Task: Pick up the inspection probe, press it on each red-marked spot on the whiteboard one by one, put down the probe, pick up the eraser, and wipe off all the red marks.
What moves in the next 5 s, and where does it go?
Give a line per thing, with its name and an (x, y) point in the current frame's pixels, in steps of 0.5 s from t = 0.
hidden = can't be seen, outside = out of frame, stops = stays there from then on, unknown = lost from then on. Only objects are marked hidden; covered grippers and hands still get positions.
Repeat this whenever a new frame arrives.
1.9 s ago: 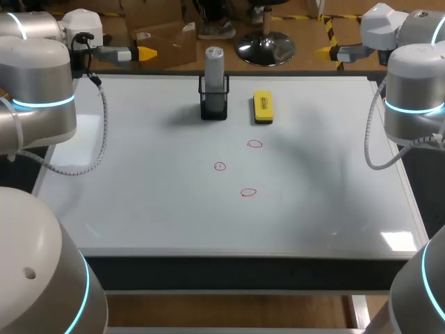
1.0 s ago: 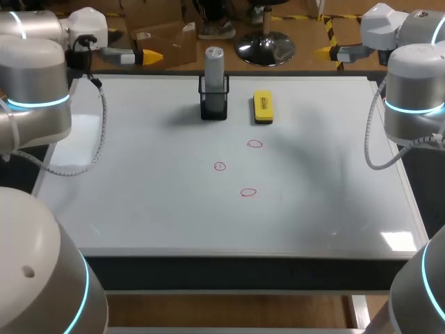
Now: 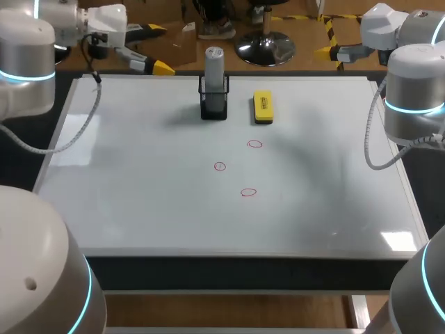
gray inspection probe: (214, 81) (214, 81) (214, 81) (214, 81) (214, 78) (213, 75) (213, 72) (212, 54) (199, 41) (182, 45) (164, 53)
robot's left gripper: (171, 49) (189, 54) (206, 62) (218, 67) (220, 66) (216, 65) (216, 55) (216, 35) (202, 21) (175, 23) (152, 36)

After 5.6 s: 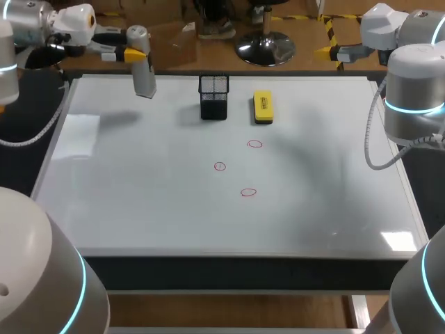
robot's right gripper: (337, 37) (337, 38) (328, 50) (314, 63) (302, 65) (302, 63) (295, 71) (284, 84) (279, 85) (278, 85) (268, 97)

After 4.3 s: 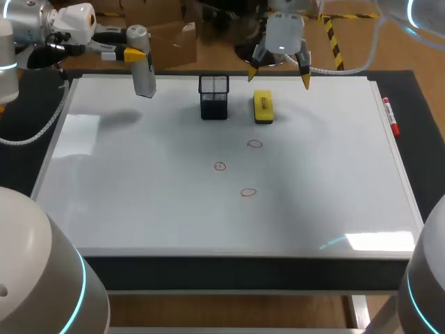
gray inspection probe: (142, 62) (142, 62) (142, 62) (142, 62) (142, 62) (142, 62) (142, 62) (142, 62) (142, 62) (142, 62) (151, 70)
yellow whiteboard eraser: (263, 106) (263, 106) (263, 106) (263, 106) (266, 106) (281, 101) (300, 102) (320, 110) (329, 113) stops
robot's right gripper: (279, 85) (272, 93) (266, 100) (266, 104) (266, 106) (277, 96) (303, 101) (327, 110) (332, 112) stops

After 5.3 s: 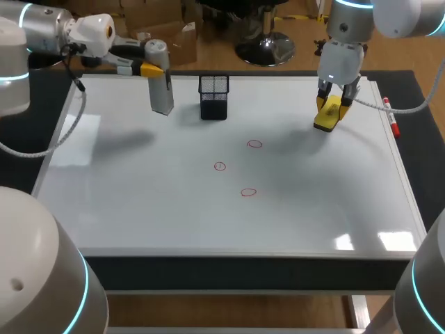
gray inspection probe: (159, 77) (175, 96) (190, 109) (202, 120) (211, 128) (214, 133) (215, 134) (215, 133) (206, 130) (174, 131) (136, 138)
robot's left gripper: (161, 60) (175, 83) (195, 96) (207, 104) (215, 111) (216, 117) (219, 118) (220, 118) (211, 113) (175, 114) (134, 121)

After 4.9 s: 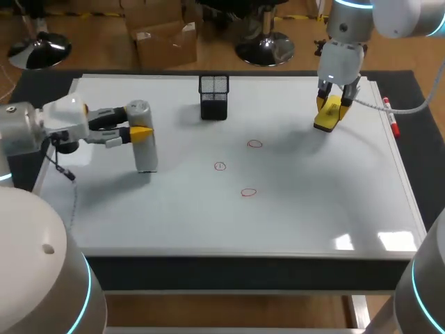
gray inspection probe: (143, 136) (109, 143) (93, 145) stops
yellow whiteboard eraser: (329, 113) (329, 113) (329, 113) (324, 116) (284, 129) (240, 144) (219, 153) (210, 158) (213, 160) (223, 159) (234, 155)
robot's left gripper: (142, 119) (107, 126) (90, 127) stops
robot's right gripper: (332, 112) (332, 112) (332, 112) (332, 114) (290, 127) (243, 143) (217, 152) (208, 158) (213, 160) (224, 158) (236, 155)

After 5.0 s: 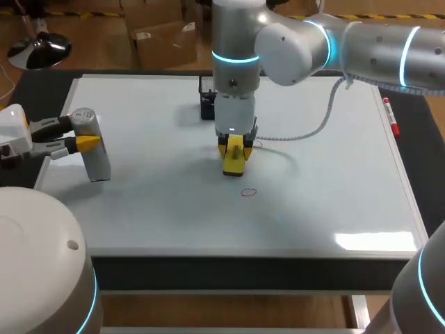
gray inspection probe: (91, 145) (91, 145) (91, 145) (91, 145) (91, 145) (105, 141) (141, 133) (177, 124) (205, 118) (224, 116) (242, 113)
yellow whiteboard eraser: (234, 155) (266, 138) (312, 139) (345, 141) (357, 142) stops
robot's left gripper: (90, 127) (90, 127) (90, 127) (90, 127) (90, 127) (90, 127) (118, 119) (171, 109) (215, 96) (243, 93) (254, 93)
robot's right gripper: (236, 155) (267, 139) (315, 138) (352, 140) (361, 141) stops

